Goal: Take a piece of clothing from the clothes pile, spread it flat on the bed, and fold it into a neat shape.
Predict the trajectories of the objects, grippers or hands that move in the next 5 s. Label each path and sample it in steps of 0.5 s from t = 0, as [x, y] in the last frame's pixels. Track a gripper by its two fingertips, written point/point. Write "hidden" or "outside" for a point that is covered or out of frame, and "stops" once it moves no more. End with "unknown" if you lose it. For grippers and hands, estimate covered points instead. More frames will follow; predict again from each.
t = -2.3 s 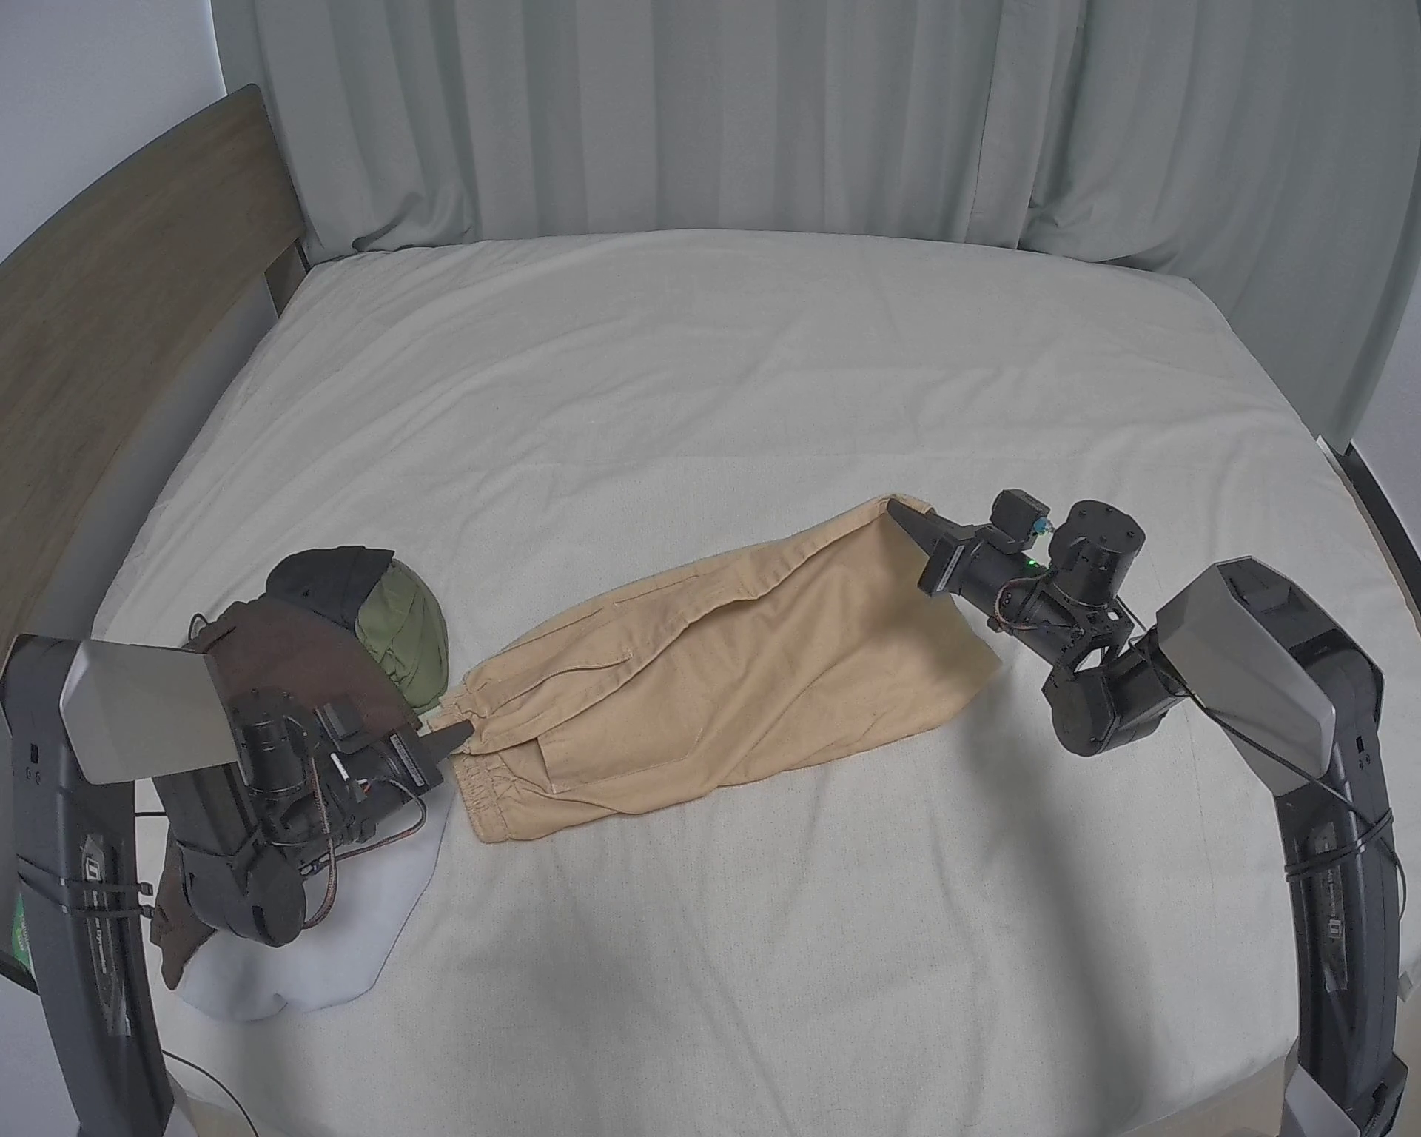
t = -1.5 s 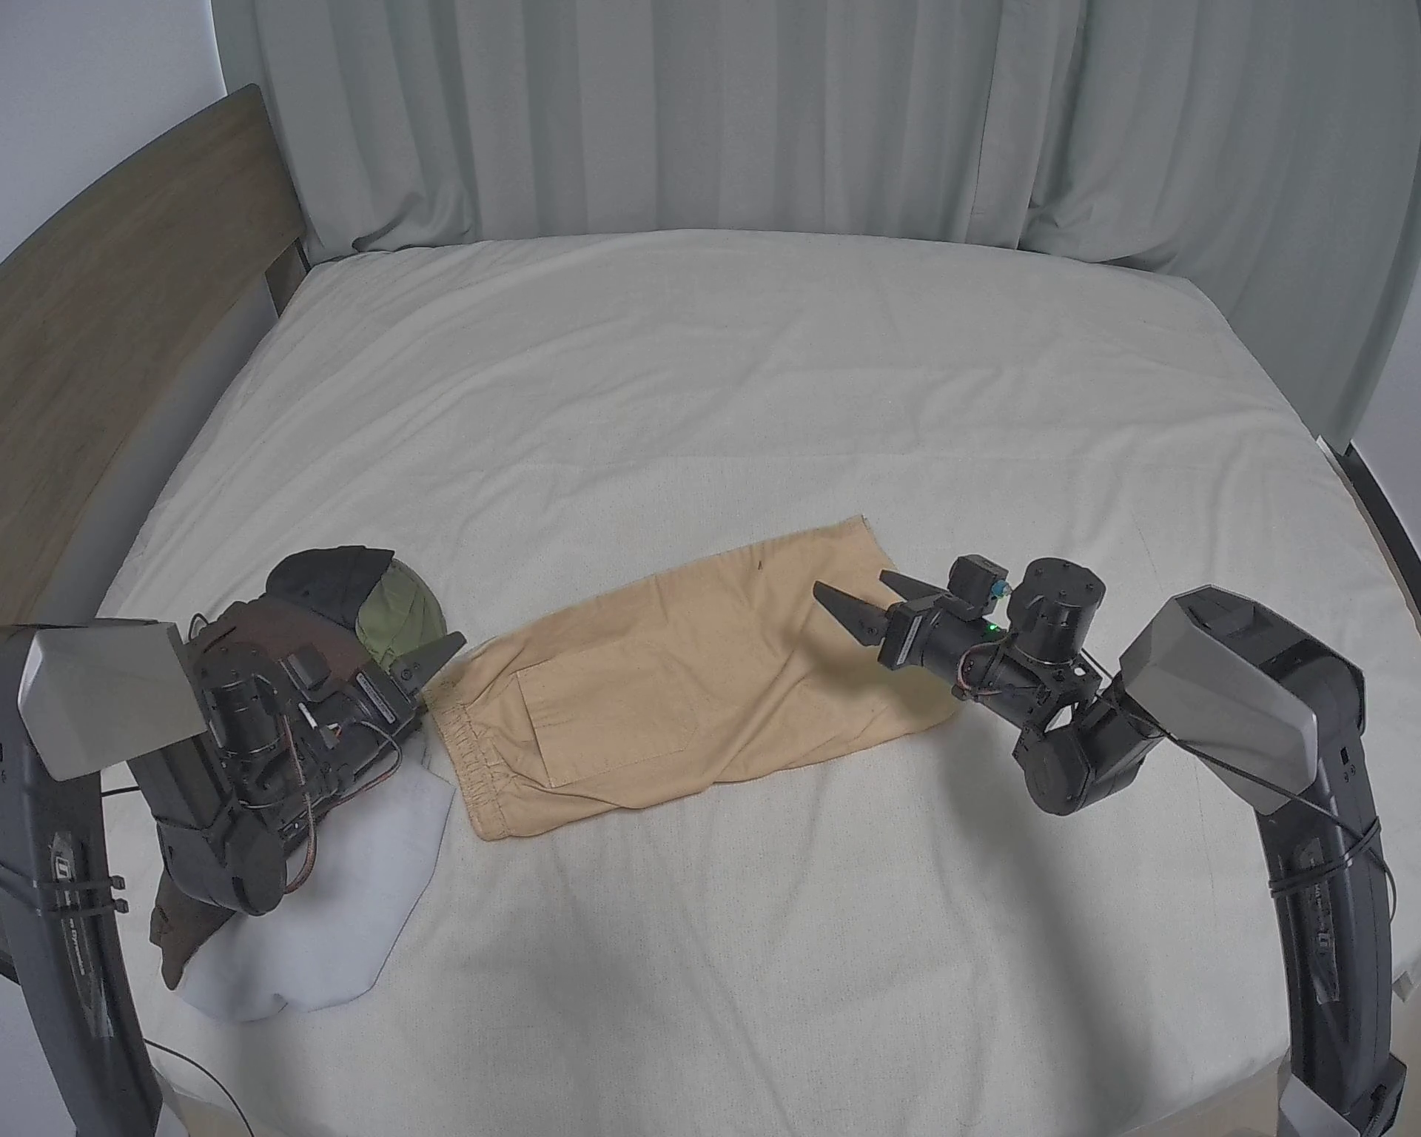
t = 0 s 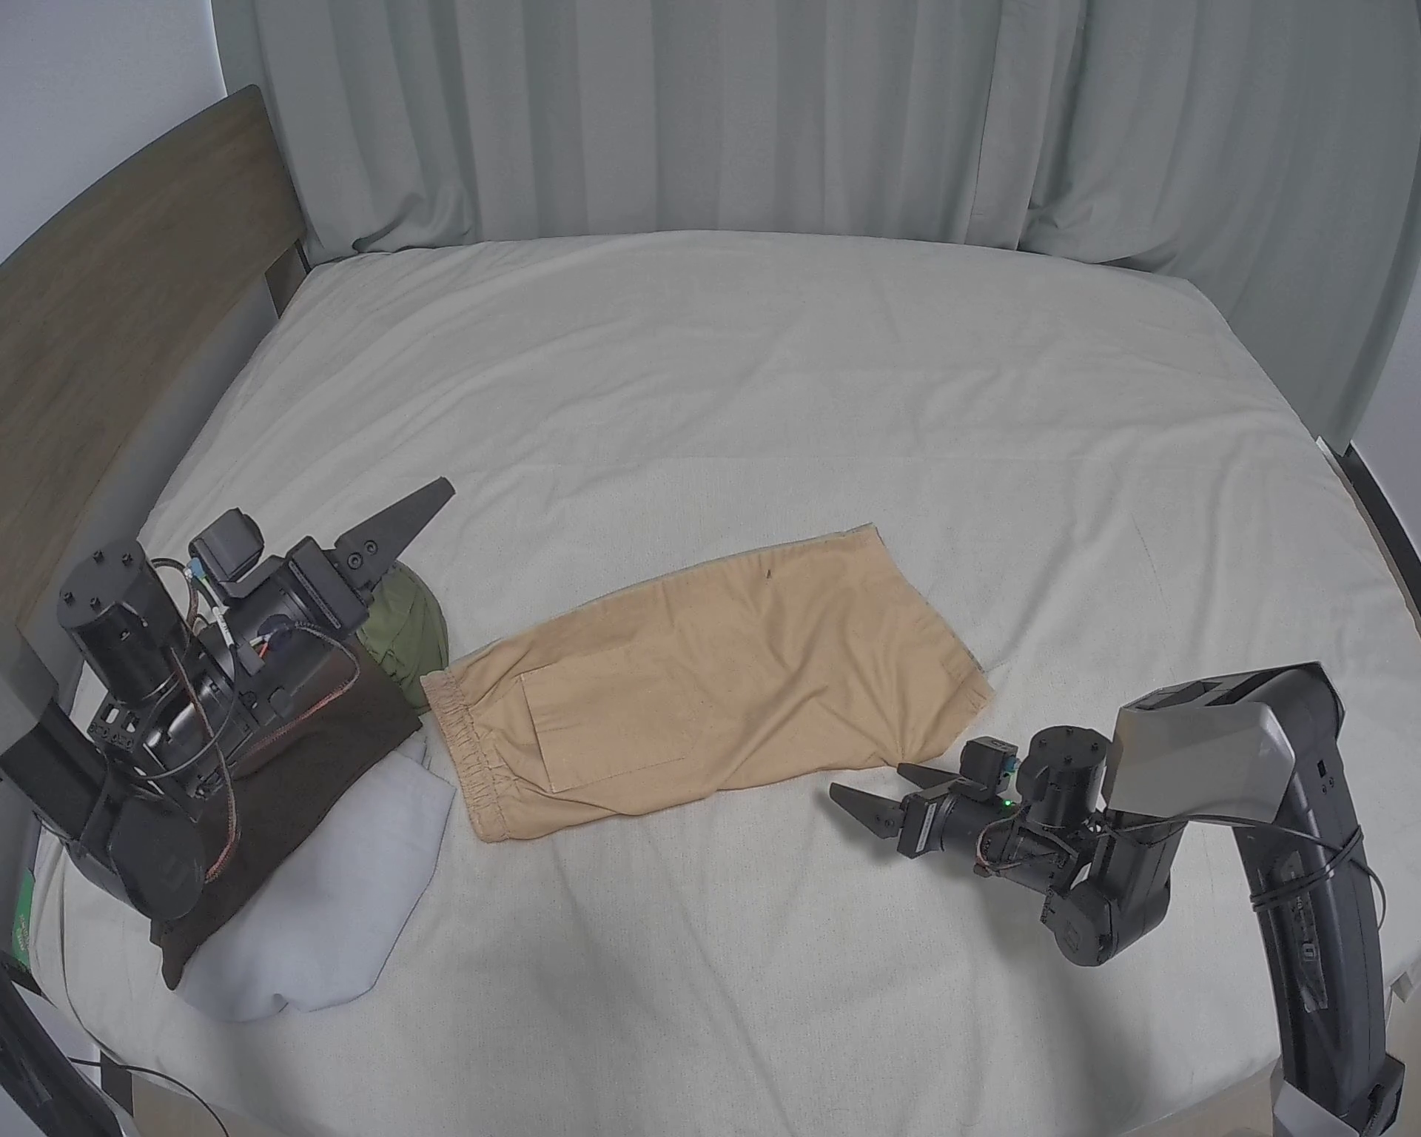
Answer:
tan shorts: [704, 688] [706, 688] [706, 688] [706, 688] [706, 688] [706, 688] [719, 699] [743, 721] [767, 755] [786, 784] [786, 784]
robot's left gripper: [399, 538]/[445, 494] [398, 542]/[445, 498] [402, 576]/[473, 568] [412, 599]/[483, 594] [425, 626]/[497, 626] [440, 656]/[507, 665] [434, 657]/[499, 665] [434, 656]/[499, 664] [434, 656]/[498, 663] [442, 654]/[507, 662] [447, 658]/[511, 665]
robot's right gripper: [836, 789]/[901, 771] [839, 806]/[906, 787] [815, 767]/[881, 761] [774, 729]/[840, 736] [788, 736]/[810, 738] [802, 744]/[807, 745] [822, 756]/[827, 757] [843, 781]/[849, 782] [879, 851]/[884, 851] [889, 871]/[897, 871] [840, 964]/[917, 947]

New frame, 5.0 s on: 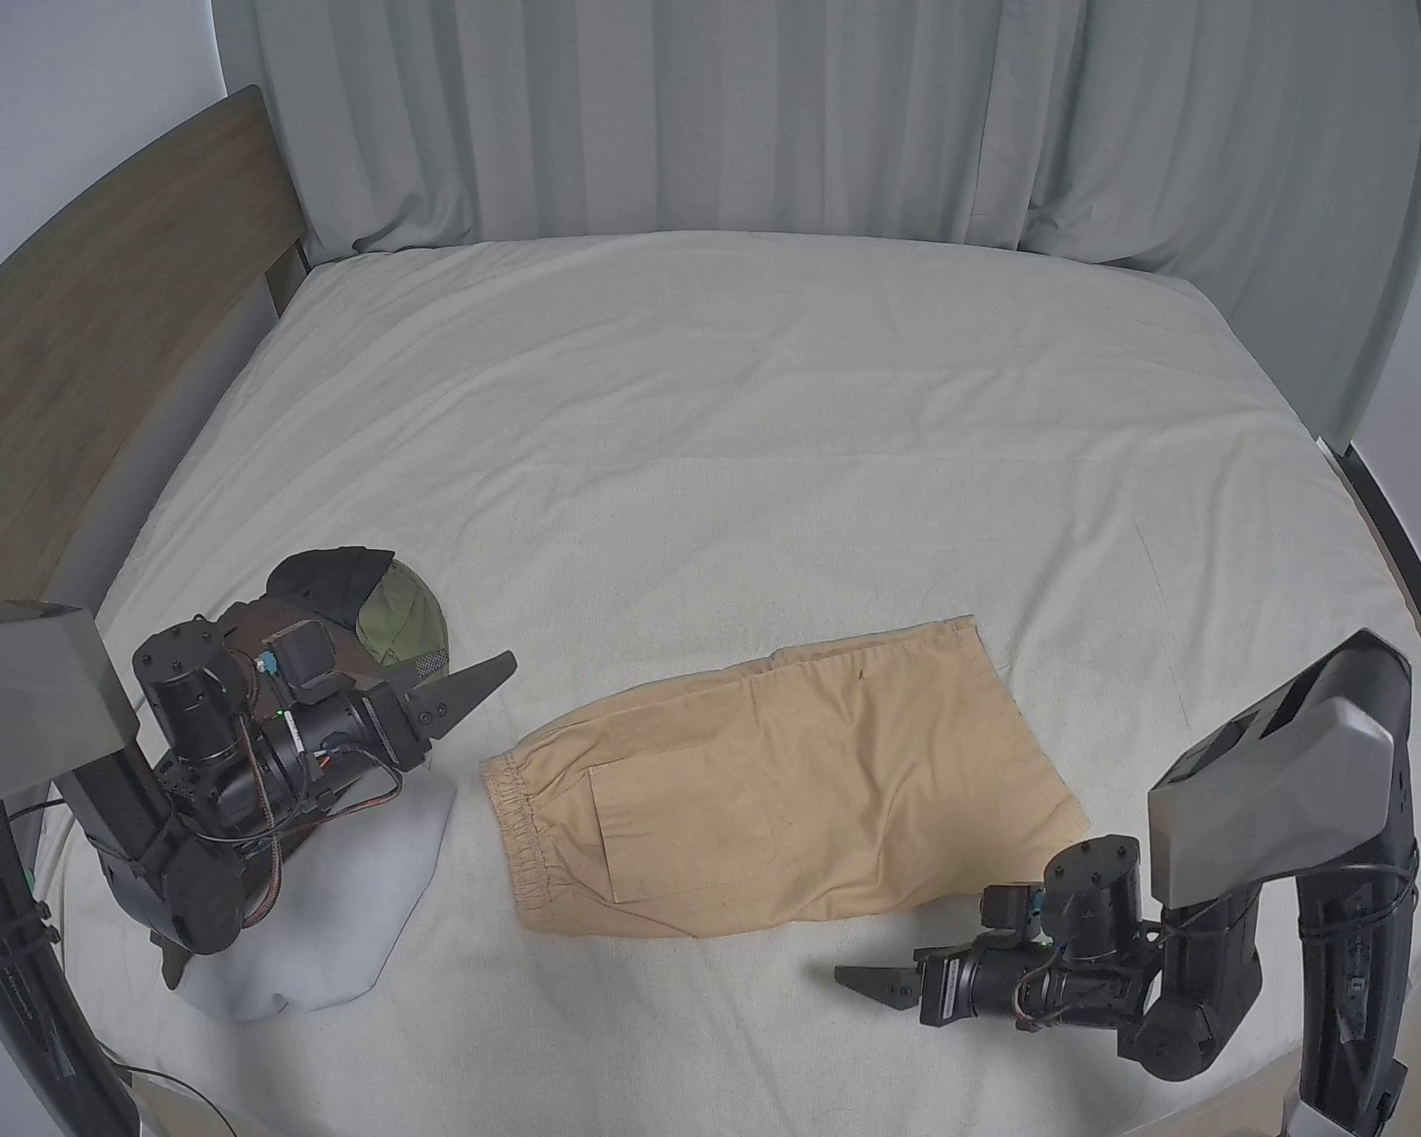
robot's left gripper: [447, 658]/[511, 665] [445, 656]/[507, 667] [444, 654]/[505, 670] [449, 666]/[510, 683] [451, 674]/[512, 691] [460, 703]/[522, 716] [489, 784]/[550, 790] [495, 818]/[554, 819] [508, 829]/[566, 817] [540, 838]/[601, 821] [565, 839]/[572, 837]
robot's right gripper: [840, 964]/[917, 947] [821, 887]/[891, 864] [896, 750]/[945, 746] [938, 676]/[980, 678] [945, 661]/[986, 664] [943, 662]/[983, 664] [941, 669]/[982, 671] [940, 673]/[981, 674] [928, 690]/[974, 686] stops

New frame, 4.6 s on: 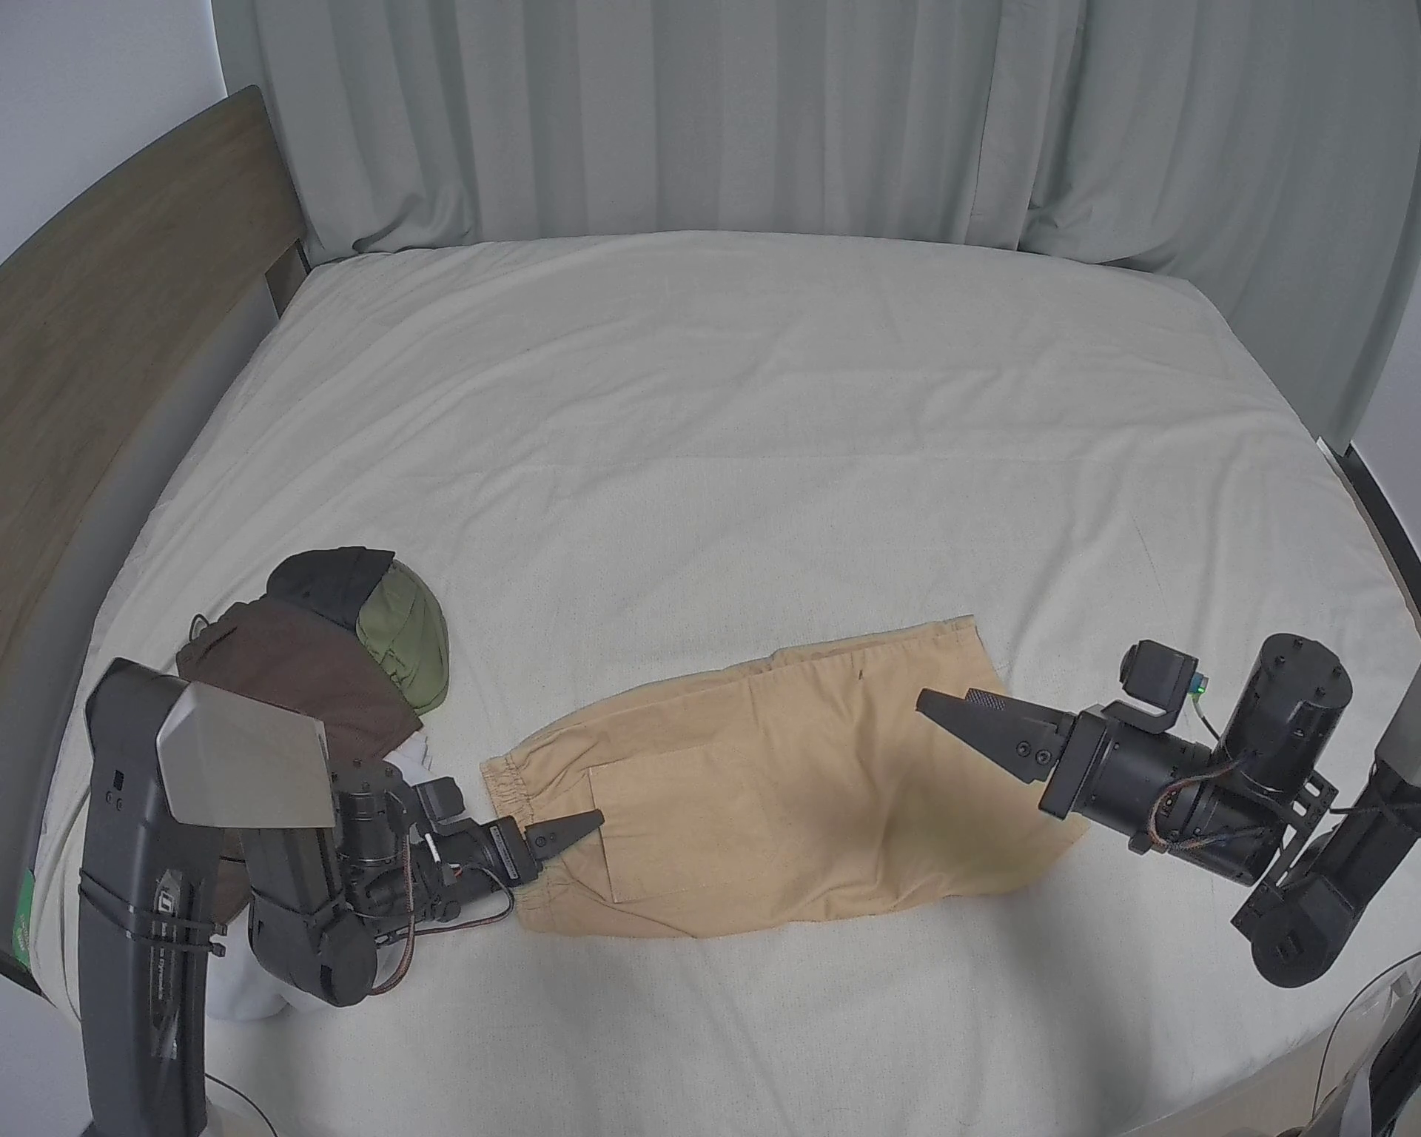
tan shorts: [786, 784] [784, 784] [775, 787] [743, 799] [719, 808] [707, 812] [702, 814] [708, 813] [715, 811] [724, 806] [735, 802]
robot's left gripper: [540, 839]/[601, 822] [564, 839]/[572, 837] [546, 837]/[553, 834] [505, 827]/[510, 824] [465, 824]/[469, 822] [445, 812]/[448, 809] [472, 798]/[475, 796] [497, 787]/[501, 784] [518, 780]/[523, 778] [546, 761]/[551, 758] [564, 743]/[569, 740]
robot's right gripper: [925, 695]/[971, 691] [924, 696]/[970, 693] [924, 698]/[970, 694] [925, 697]/[971, 694] [926, 696]/[972, 693] [926, 695]/[972, 692] [927, 695]/[973, 692] [927, 693]/[973, 690] [928, 691]/[974, 688] [934, 679]/[979, 678] [963, 650]/[1003, 652]

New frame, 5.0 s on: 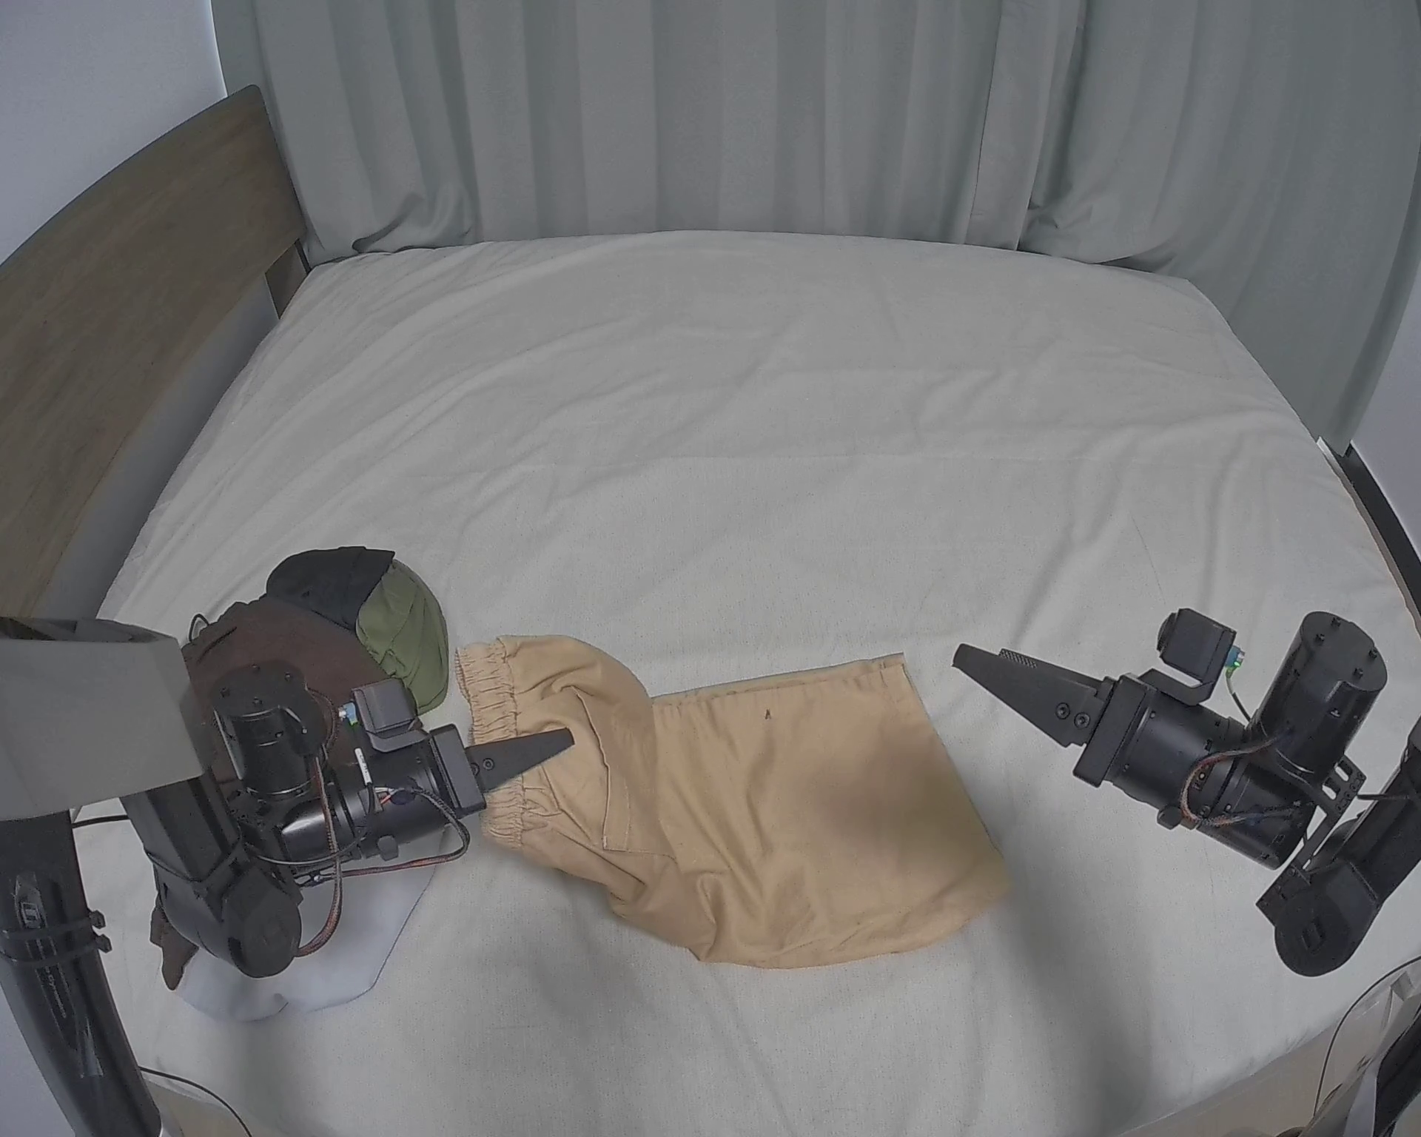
tan shorts: [735, 802] [757, 797] [793, 804] [810, 804] [815, 808] [820, 812] [826, 815] stops
robot's left gripper: [564, 743]/[569, 740] [620, 732]/[626, 728] [710, 761]/[716, 757] [765, 756]/[770, 750] [799, 756]/[805, 751] [813, 769]/[819, 764] [799, 786]/[849, 745] [769, 797]/[828, 775] [598, 745]/[672, 774] [553, 724]/[628, 757] [551, 724]/[625, 757]
robot's right gripper: [963, 650]/[1003, 652] [987, 624]/[1025, 629] [990, 618]/[1027, 624] [992, 612]/[1029, 619] [989, 609]/[1026, 615] [989, 604]/[1026, 611] [987, 608]/[1024, 615] [949, 668]/[994, 675] [909, 721]/[966, 739] [882, 780]/[941, 800] [878, 851]/[942, 863]

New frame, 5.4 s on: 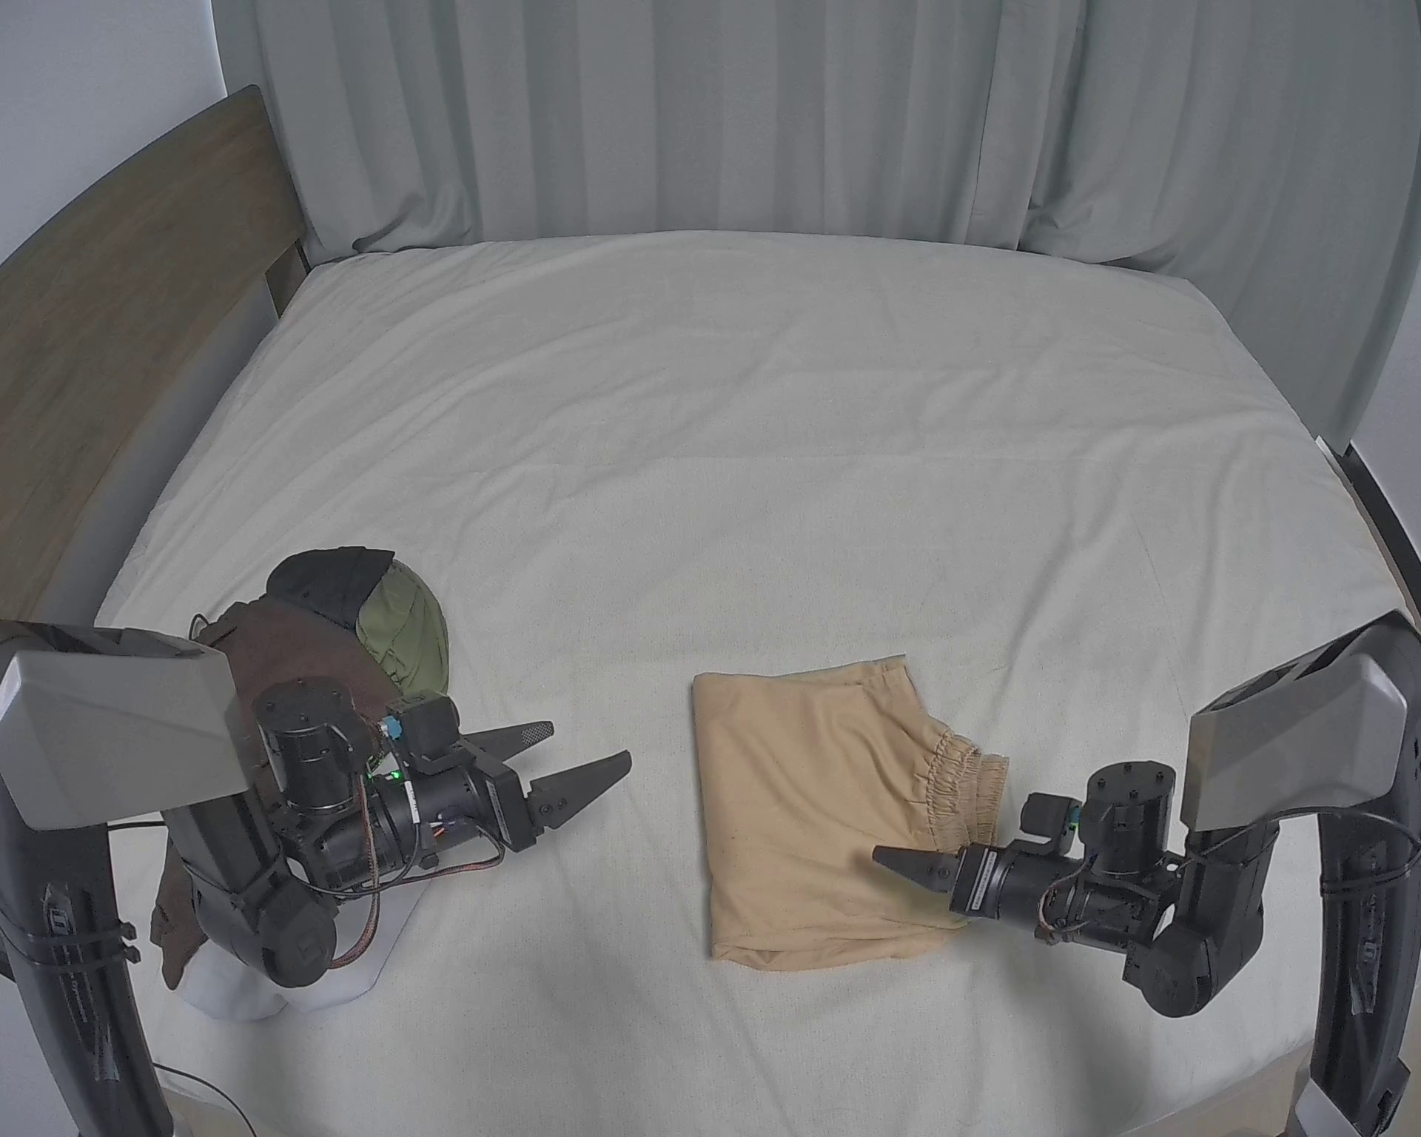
tan shorts: [839, 819] [837, 815] [839, 815] [839, 815] [839, 815] [839, 815] [839, 815] [838, 810] [836, 803] [838, 787] [846, 755]
robot's left gripper: [552, 730]/[627, 763] [558, 740]/[632, 773] [558, 742]/[632, 775] [558, 743]/[632, 776] [564, 753]/[638, 786] [566, 757]/[639, 790] [565, 756]/[639, 789] [564, 754]/[638, 787] [560, 747]/[634, 785] [554, 732]/[629, 779] [551, 725]/[625, 773]
robot's right gripper: [879, 845]/[943, 856] [878, 755]/[938, 774] [886, 748]/[947, 770] [898, 768]/[959, 786] [964, 854]/[1026, 840] [945, 869]/[1005, 862] [913, 870]/[971, 871] [928, 872]/[951, 872] [932, 859]/[941, 859] [923, 769]/[931, 769] [928, 721]/[935, 721]

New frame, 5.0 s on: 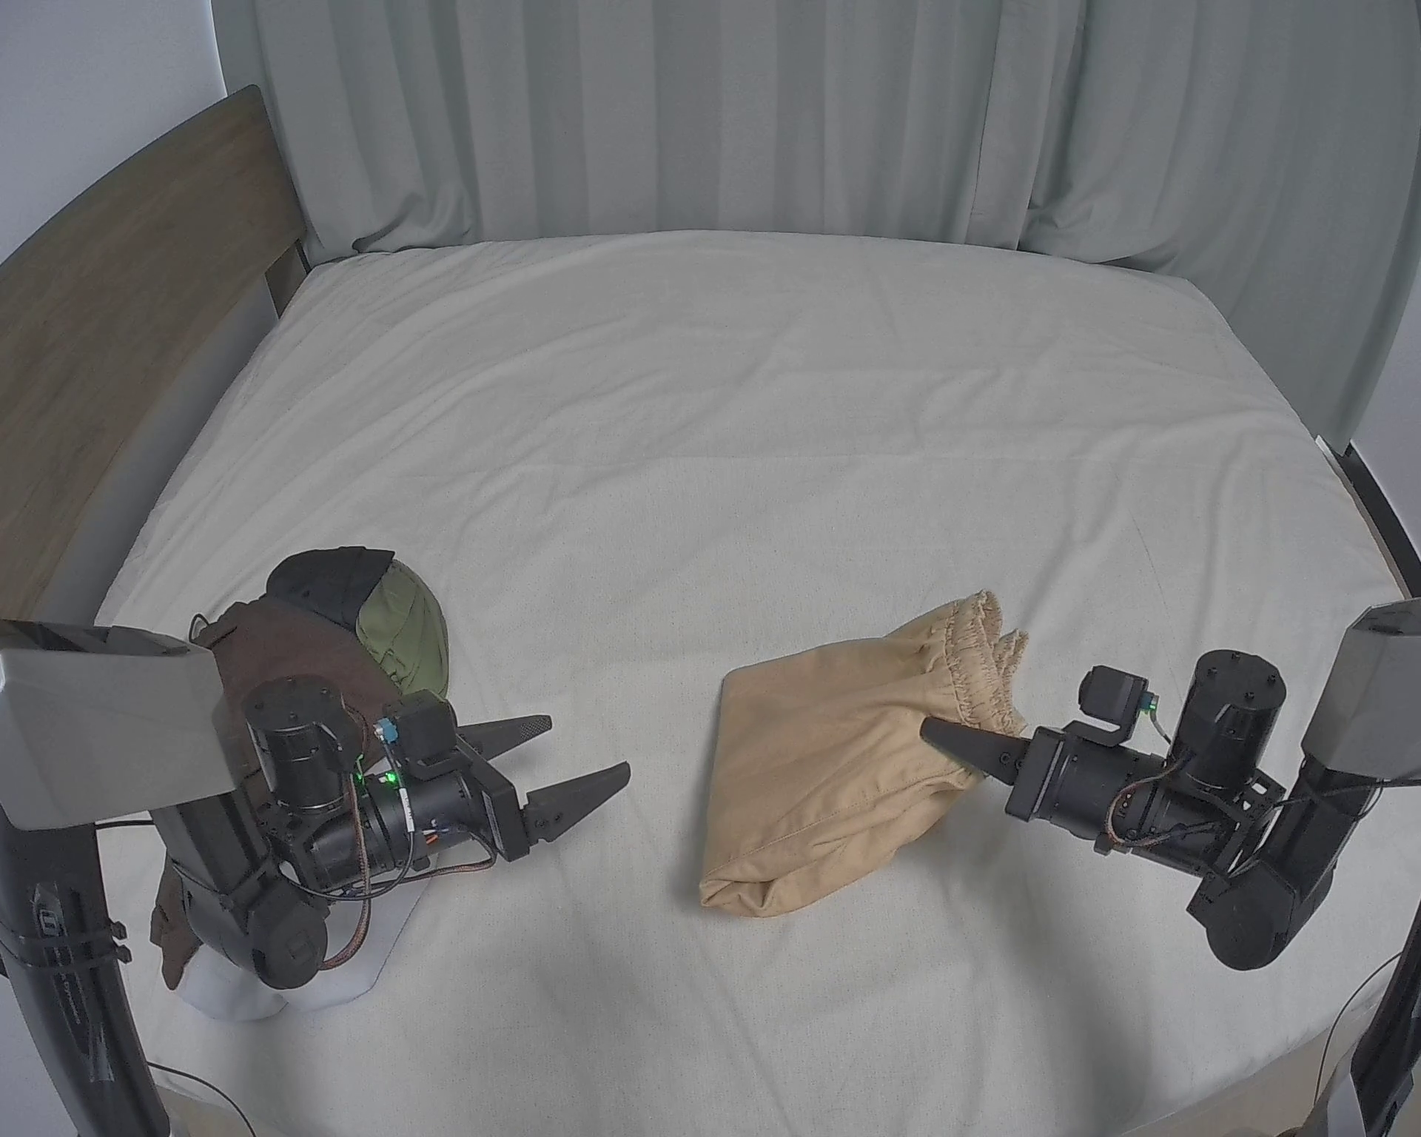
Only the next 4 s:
tan shorts: [846, 755] [839, 719] [826, 662] [801, 610] [776, 559] [756, 514] [741, 493] [731, 538] [739, 614]
robot's left gripper: [551, 725]/[625, 773] [516, 703]/[588, 748] [498, 679]/[571, 723] [488, 675]/[558, 724] [487, 671]/[556, 720] [489, 675]/[558, 725] [493, 679]/[562, 729] stops
robot's right gripper: [928, 721]/[935, 721] [916, 657]/[921, 658] [905, 592]/[908, 593] [872, 519]/[876, 523] [837, 465]/[842, 470] [801, 442]/[806, 448] [782, 410]/[787, 416] [777, 491]/[783, 497] [811, 609]/[817, 613]

